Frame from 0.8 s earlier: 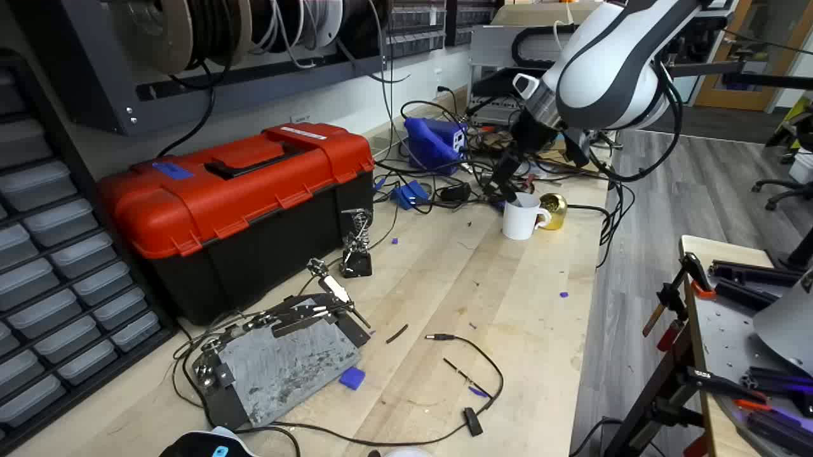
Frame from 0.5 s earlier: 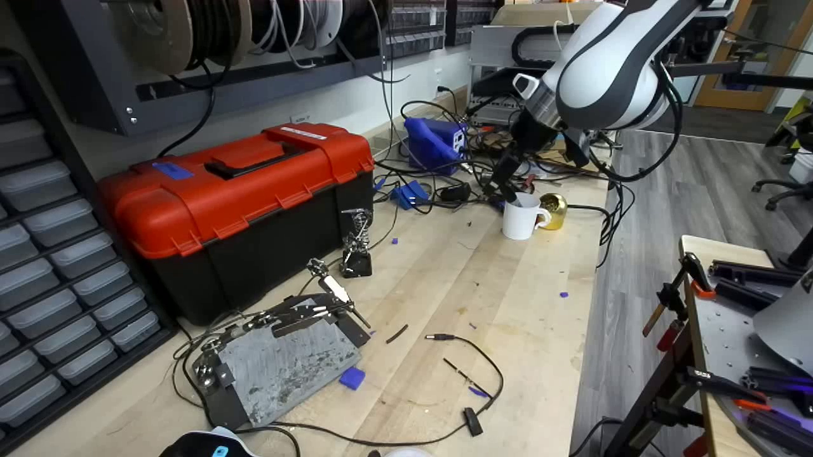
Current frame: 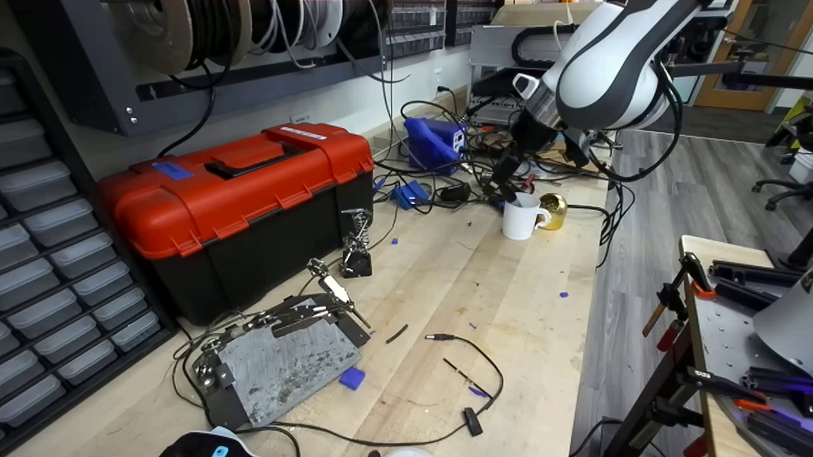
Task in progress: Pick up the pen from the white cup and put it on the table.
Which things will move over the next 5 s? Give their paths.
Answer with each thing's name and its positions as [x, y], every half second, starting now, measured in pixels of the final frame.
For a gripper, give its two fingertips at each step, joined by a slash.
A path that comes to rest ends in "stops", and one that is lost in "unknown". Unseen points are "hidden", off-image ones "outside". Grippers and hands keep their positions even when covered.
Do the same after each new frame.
grey marker pen with black cap: [517, 211] [517, 211] [517, 211] [517, 211] [517, 211] [517, 211] [517, 211] [521, 212] [521, 212] [526, 199] [525, 173]
gripper: [496, 172]/[487, 191] [495, 173]/[488, 192] [501, 170]/[499, 188] [515, 160]/[523, 177] [511, 152]/[525, 168] [505, 177]/[519, 191] [508, 192]/[519, 205] [509, 197]/[513, 202] [510, 198]/[513, 201] [515, 187]/[517, 190] [517, 157]/[519, 160]

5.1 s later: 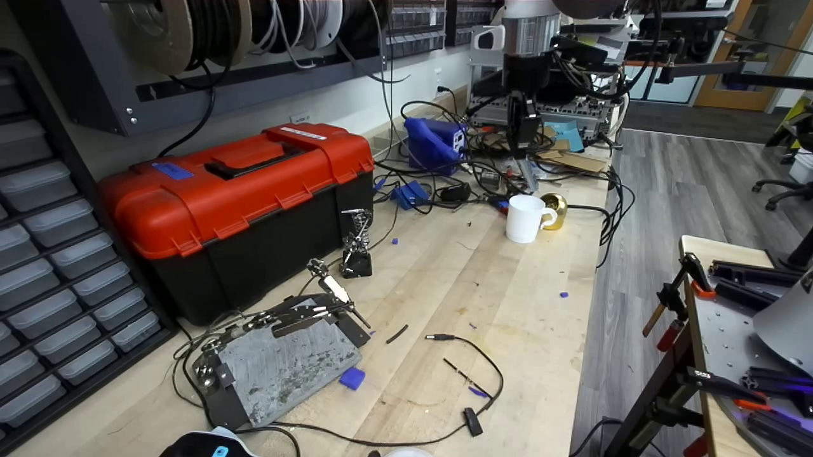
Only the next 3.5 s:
grey marker pen with black cap: [525, 169] [529, 159] [519, 186] [512, 211] [511, 222] [508, 227] [496, 246] [488, 259]
gripper: [516, 153]/[518, 156] [517, 142]/[520, 146] [497, 173]/[501, 176] [496, 201]/[500, 203] [496, 214]/[501, 216] [494, 220]/[500, 222] [485, 219]/[497, 225] [464, 212]/[485, 227]

